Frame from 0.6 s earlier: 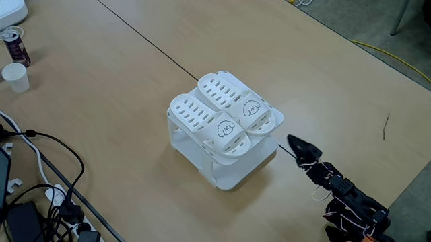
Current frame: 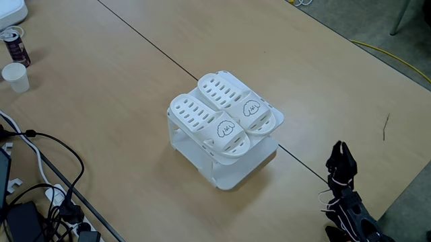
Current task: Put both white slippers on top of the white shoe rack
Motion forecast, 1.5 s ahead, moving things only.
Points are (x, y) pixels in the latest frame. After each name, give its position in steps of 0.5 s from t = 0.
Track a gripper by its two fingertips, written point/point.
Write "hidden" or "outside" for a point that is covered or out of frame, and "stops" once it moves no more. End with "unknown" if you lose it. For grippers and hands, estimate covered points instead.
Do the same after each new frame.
gripper: (343, 141)/(342, 141) (383, 184)/(382, 184) (386, 185)/(386, 184) (386, 185)/(386, 184)

